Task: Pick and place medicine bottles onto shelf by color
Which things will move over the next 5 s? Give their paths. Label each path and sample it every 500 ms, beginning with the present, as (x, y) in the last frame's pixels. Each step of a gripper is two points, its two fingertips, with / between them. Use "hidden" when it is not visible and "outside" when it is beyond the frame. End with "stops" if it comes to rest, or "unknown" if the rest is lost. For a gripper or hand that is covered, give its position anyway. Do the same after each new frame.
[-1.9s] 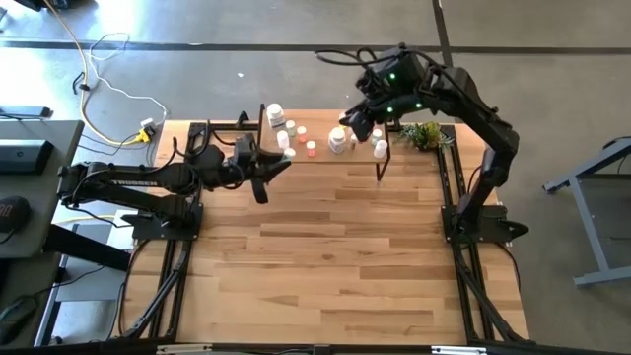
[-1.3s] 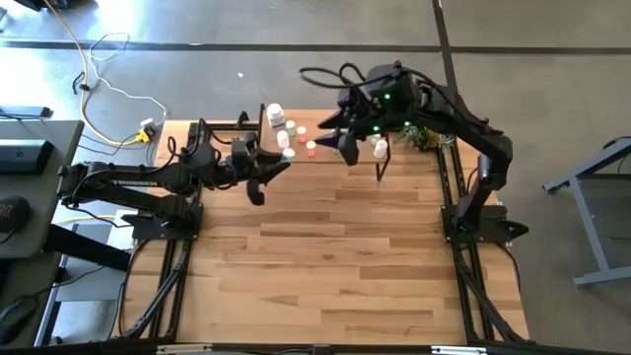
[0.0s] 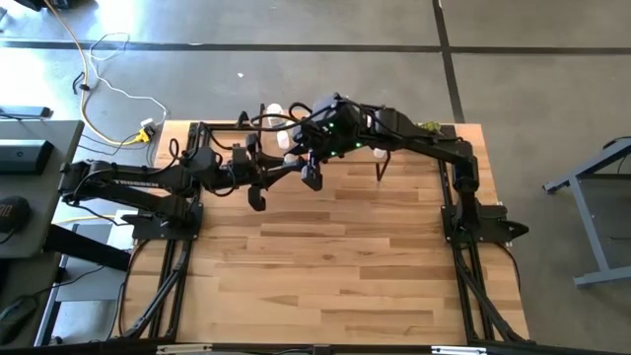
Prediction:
small pale green bottle with white cap: (290, 162) (293, 162) (295, 162) (298, 162) (308, 134) (318, 106) (321, 107) (319, 113) (320, 117) stops
robot's left gripper: (292, 162)/(292, 169) (295, 163)/(295, 169) (294, 158)/(296, 172) (292, 151)/(296, 169) (290, 142)/(295, 160) (283, 124)/(290, 139) stops
robot's right gripper: (284, 168)/(286, 157) (287, 166)/(288, 161) (287, 166)/(289, 160) (293, 164)/(295, 159) (298, 144)/(300, 139) (314, 103)/(316, 98) (318, 108)/(321, 103) (313, 114)/(316, 109) (313, 119)/(315, 115) stops

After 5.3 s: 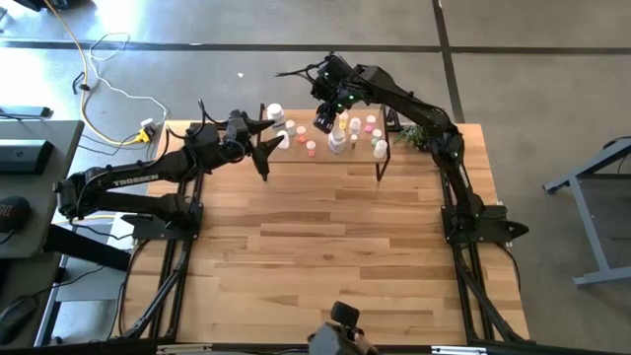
robot's left gripper: (276, 122)/(285, 135) (260, 148)/(265, 163) (256, 186)/(255, 203) (251, 189)/(250, 205) (252, 186)/(254, 200) stops
robot's right gripper: (317, 117)/(321, 109) (319, 110)/(324, 102) (313, 115)/(318, 107) (336, 121)/(340, 110) (373, 136)/(376, 126) (385, 182)/(387, 173) (385, 208)/(385, 200) (391, 213)/(390, 205) stops

